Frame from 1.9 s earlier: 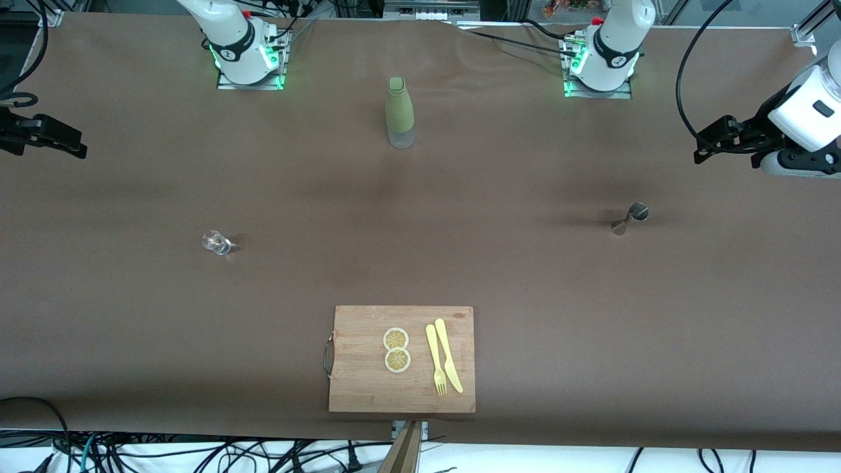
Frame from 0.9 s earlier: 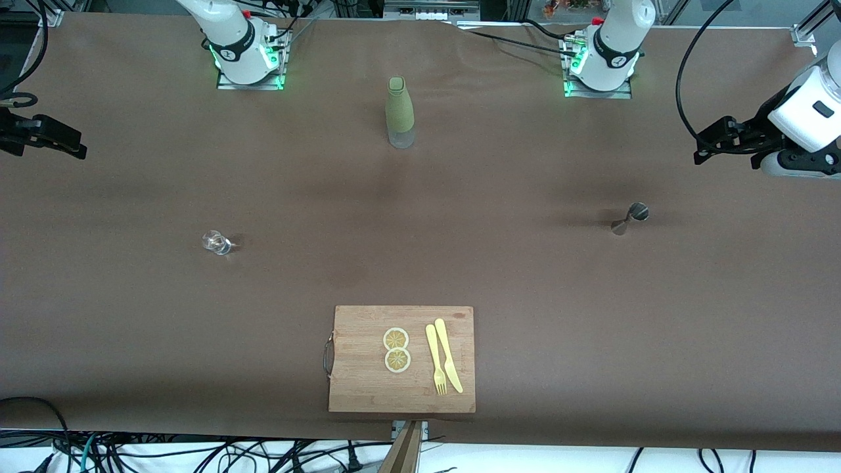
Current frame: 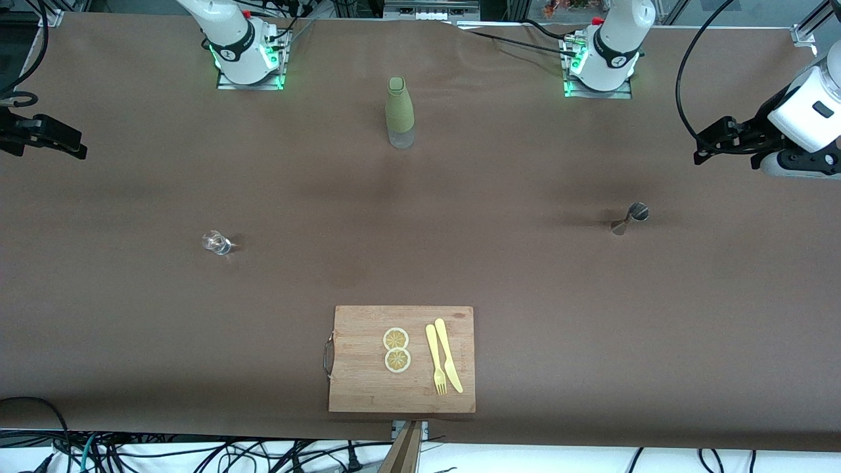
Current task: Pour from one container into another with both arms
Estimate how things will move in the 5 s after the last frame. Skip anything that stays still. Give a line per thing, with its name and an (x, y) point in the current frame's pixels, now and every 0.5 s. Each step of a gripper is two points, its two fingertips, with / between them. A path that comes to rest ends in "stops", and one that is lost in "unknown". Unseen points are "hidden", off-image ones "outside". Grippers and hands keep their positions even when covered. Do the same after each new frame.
robot's left gripper: (697, 159)/(749, 163) (697, 159)/(749, 163) (697, 159)/(749, 163) (698, 161)/(750, 164) (717, 170)/(761, 185) (722, 181)/(753, 206) (707, 195)/(720, 226) (680, 206)/(682, 240) (651, 212)/(651, 247) (638, 215)/(639, 243) (628, 215)/(628, 237)
robot's right gripper: (23, 151)/(81, 154) (29, 154)/(86, 157) (58, 150)/(110, 152) (50, 149)/(102, 150) (29, 200)/(72, 176) (86, 244)/(112, 210) (135, 257)/(151, 222) (164, 264)/(174, 229) (194, 262)/(200, 228) (192, 258)/(197, 223) (194, 254)/(198, 219)

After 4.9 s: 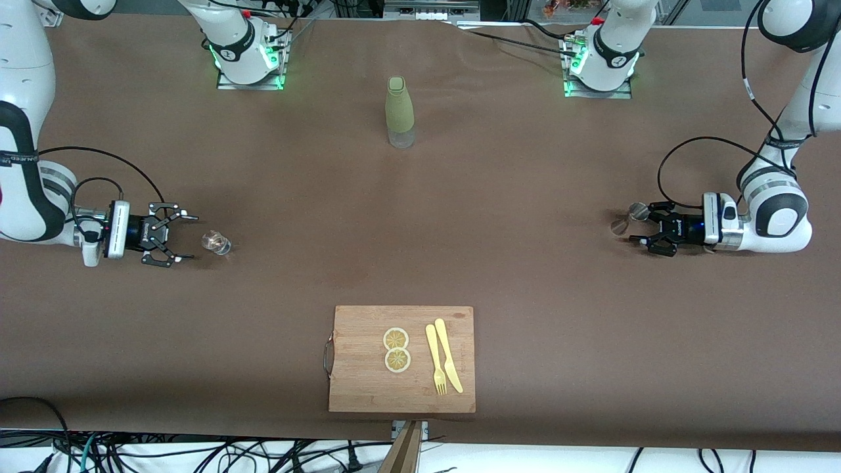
metal jigger: (629, 219) (629, 219) (629, 219) (629, 219) (631, 219) (635, 219) (635, 222) (614, 228) (570, 230) (508, 227) (450, 224)
robot's left gripper: (629, 216)/(629, 238) (623, 215)/(622, 232) (623, 218)/(622, 229) (623, 219)/(622, 227) (623, 219)/(623, 226) (630, 218)/(630, 225) (630, 219)/(629, 226) (607, 229)/(607, 237) (565, 230)/(564, 238) (504, 226)/(503, 234) (451, 220)/(450, 229)
robot's right gripper: (194, 255)/(198, 220) (198, 252)/(201, 218) (200, 254)/(205, 220) (207, 256)/(212, 223) (216, 258)/(221, 225) (222, 258)/(227, 225) (225, 259)/(229, 226) (225, 260)/(230, 227) (227, 260)/(232, 228) (230, 257)/(234, 232) (234, 254)/(237, 235)

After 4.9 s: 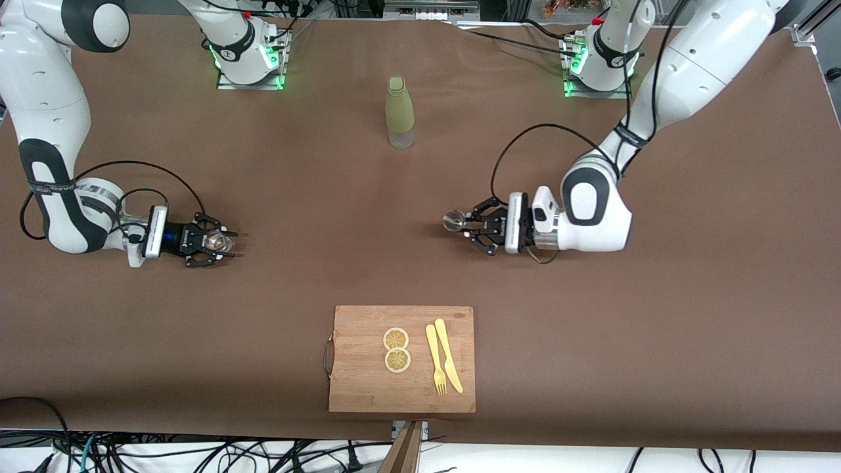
small clear glass cup: (218, 243) (219, 248) (220, 253) (232, 269) (251, 274) (283, 275) (305, 272) (315, 268) (326, 262) (337, 258) (342, 257)
metal jigger: (453, 223) (422, 225) (391, 228) (384, 240) (379, 243) (374, 244) (372, 246) (373, 250) (373, 254) stops
robot's left gripper: (456, 221)/(455, 229) (421, 220)/(421, 229) (397, 224)/(397, 232) (391, 237)/(391, 246) (385, 239)/(386, 248) (377, 238)/(378, 246) (377, 239)/(378, 247) (378, 244)/(379, 253) (379, 249)/(380, 257) stops
robot's right gripper: (234, 254)/(236, 235) (234, 253)/(236, 238) (236, 262)/(238, 246) (251, 278)/(252, 261) (268, 284)/(269, 266) (304, 284)/(304, 267) (327, 278)/(326, 261) (336, 273)/(335, 256) (344, 266)/(342, 249) (352, 263)/(351, 246) (355, 264)/(354, 247)

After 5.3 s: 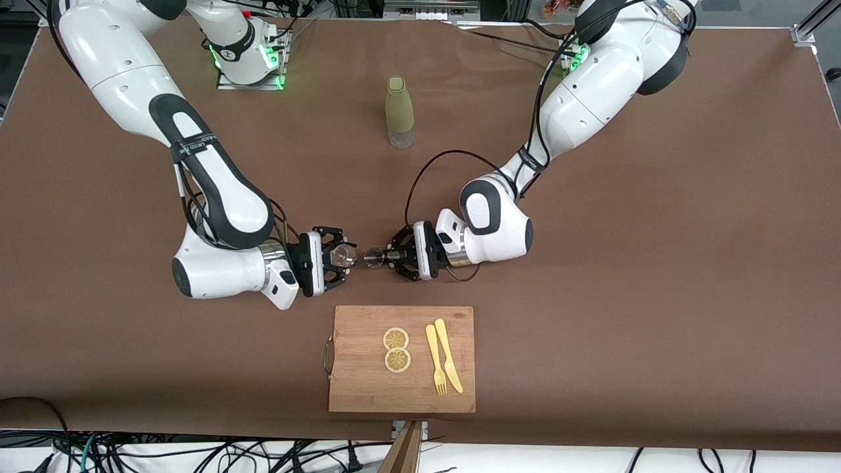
small clear glass cup: (344, 256) (345, 256) (348, 254) (351, 251) (355, 250) (357, 247) (360, 246) (335, 256) (308, 267) (281, 274) (256, 265)
metal jigger: (373, 259) (372, 259) (371, 257) (371, 255) (371, 255) (371, 255) (371, 255) (392, 256) (415, 258) (447, 258) (521, 253)
robot's left gripper: (380, 253)/(381, 261) (379, 253)/(380, 261) (376, 254)/(378, 262) (375, 253)/(376, 261) (375, 253)/(376, 261) (376, 254)/(377, 262) (376, 254)/(377, 262) (376, 254)/(377, 262) (390, 263)/(391, 272) (446, 253)/(445, 261) (539, 225)/(536, 233)
robot's right gripper: (357, 262)/(356, 245) (358, 263)/(356, 246) (357, 261)/(356, 244) (359, 258)/(358, 241) (360, 255)/(360, 239) (360, 254)/(360, 238) (362, 253)/(362, 236) (357, 258)/(357, 241) (340, 274)/(339, 257) (299, 287)/(298, 269) (252, 281)/(253, 265)

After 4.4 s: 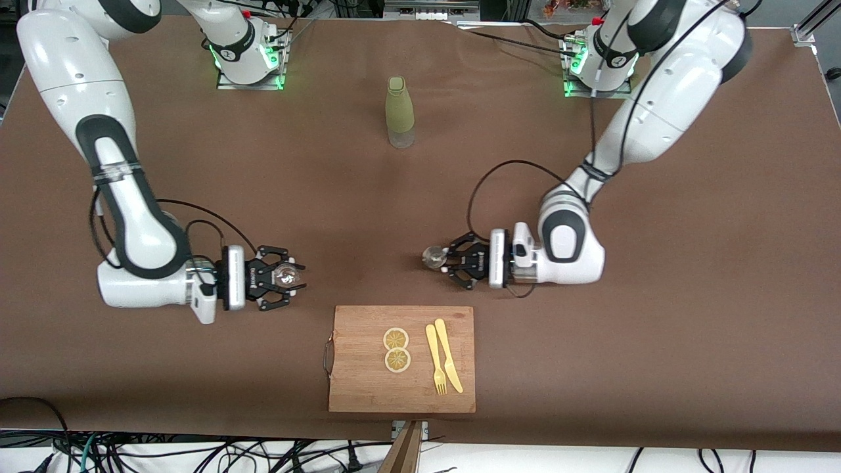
small clear glass cup: (285, 276) (261, 266) (236, 257) (221, 250) stops
metal jigger: (434, 259) (507, 254) (581, 250) (627, 253) (629, 258) stops
robot's left gripper: (432, 256)/(432, 265) (523, 230)/(520, 237) (598, 230)/(596, 237) (625, 253)/(625, 261) (622, 257)/(622, 265) (631, 253)/(631, 270) (663, 257)/(669, 292) (711, 246)/(718, 287) (704, 230)/(721, 275) (679, 199)/(715, 238) (675, 177)/(718, 204)
robot's right gripper: (308, 285)/(307, 267) (258, 283)/(259, 267) (241, 266)/(242, 250) (239, 260)/(240, 242) (240, 256)/(241, 237) (227, 266)/(228, 233) (195, 268)/(198, 234) (151, 277)/(155, 239) (136, 274)/(146, 239) (96, 244)/(132, 221) (71, 182)/(119, 177)

